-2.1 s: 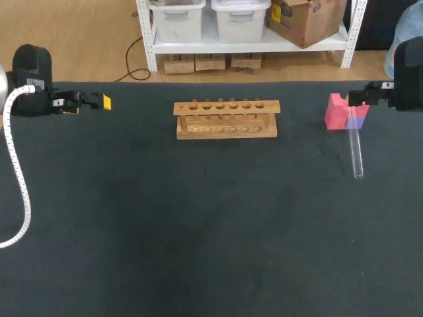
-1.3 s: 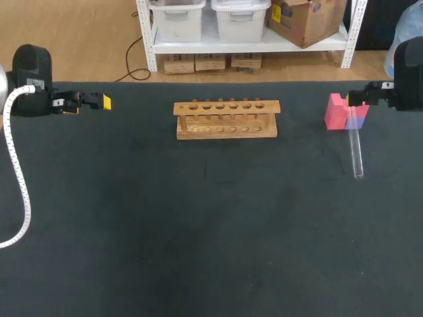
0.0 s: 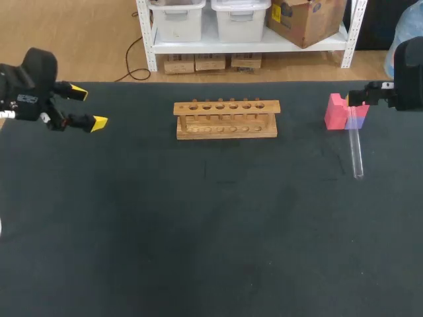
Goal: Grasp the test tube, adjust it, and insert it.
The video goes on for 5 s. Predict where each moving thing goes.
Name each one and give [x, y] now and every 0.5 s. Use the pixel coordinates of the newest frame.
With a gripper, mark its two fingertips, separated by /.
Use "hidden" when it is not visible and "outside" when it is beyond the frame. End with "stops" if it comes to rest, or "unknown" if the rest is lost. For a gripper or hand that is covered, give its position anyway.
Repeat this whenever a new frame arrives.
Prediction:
robot's left gripper: [85, 97]/[103, 122] [95, 99]/[108, 128] stops
robot's right gripper: [350, 102]/[389, 103] [350, 102]/[389, 103] [350, 102]/[389, 103] [350, 104]/[389, 98] [353, 115]/[394, 109] [346, 121]/[385, 117] [341, 126]/[380, 123] [337, 125]/[375, 123] [338, 124]/[376, 124] [338, 126]/[371, 125] [343, 129]/[367, 127]

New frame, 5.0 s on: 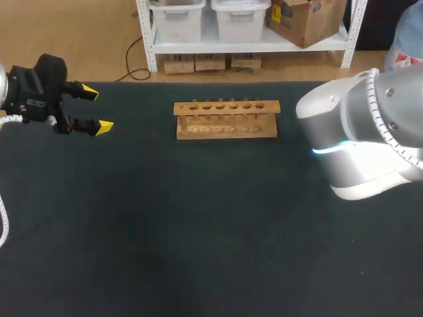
clear glass test tube: hidden hidden hidden [356, 137] [359, 133] [363, 128] hidden hidden hidden hidden hidden
robot's right gripper: [343, 129]/[367, 127] [346, 128]/[361, 127] [348, 128]/[357, 128] [351, 127]/[360, 127] [352, 124]/[361, 124] [359, 118]/[368, 118] [359, 118]/[369, 118] [344, 132]/[353, 132] [322, 141]/[332, 141] [283, 149]/[292, 148] [249, 142]/[258, 141]

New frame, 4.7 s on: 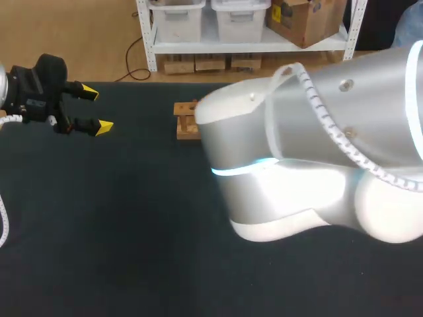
clear glass test tube: hidden hidden hidden hidden [231, 140] [230, 137] [229, 138] [230, 138] [231, 137] [230, 134] [231, 130]
robot's right gripper: [266, 149]/[276, 147] [238, 139]/[248, 139] [227, 136]/[237, 136] [226, 132]/[235, 131] [225, 132]/[234, 131] [225, 130]/[233, 129] [224, 132]/[233, 131] [227, 131]/[235, 130] [227, 130]/[235, 128] [224, 129]/[233, 127] [228, 125]/[237, 124]

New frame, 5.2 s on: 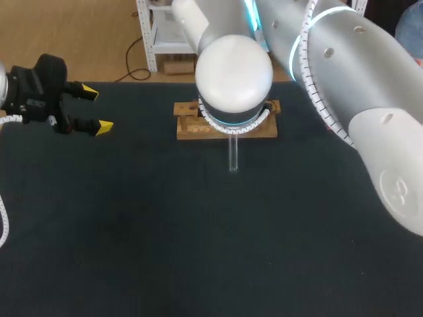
clear glass test tube: [233, 128] [233, 129] [237, 134] [240, 139] [239, 140] [237, 141] [237, 139] [237, 139] [236, 140] [236, 140] [236, 136]
robot's right gripper: [230, 121]/[238, 121] [230, 120]/[239, 120] [235, 123]/[244, 124] [236, 127]/[245, 128] [234, 127]/[243, 127] [231, 129]/[240, 128] stops

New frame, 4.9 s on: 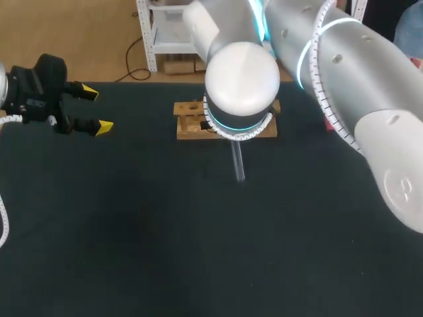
clear glass test tube: [235, 139] [238, 126] [242, 112] [242, 95] [241, 87] hidden hidden hidden [237, 58] stops
robot's right gripper: [230, 132]/[238, 130] [232, 118]/[241, 118] [238, 105]/[247, 104] [235, 85]/[245, 85] [236, 70]/[245, 70] [234, 72]/[243, 72] [233, 63]/[242, 62] [227, 54]/[236, 54] [230, 50]/[239, 50] stops

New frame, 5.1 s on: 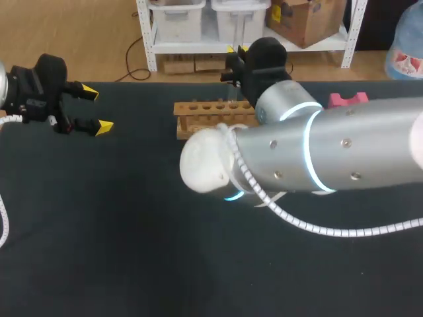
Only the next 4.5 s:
clear glass test tube: [236, 61] [243, 58] [250, 53] [254, 51] [254, 59] [251, 61] [250, 63] [249, 64] [249, 65] [249, 69]
robot's right gripper: [230, 50]/[238, 50] [238, 46]/[247, 45] [242, 38]/[250, 36] [246, 39]/[254, 36] [246, 52]/[254, 49] [243, 54]/[251, 51] [241, 55]/[249, 52] [241, 55]/[249, 52] [242, 56]/[250, 53] [242, 61]/[249, 58]

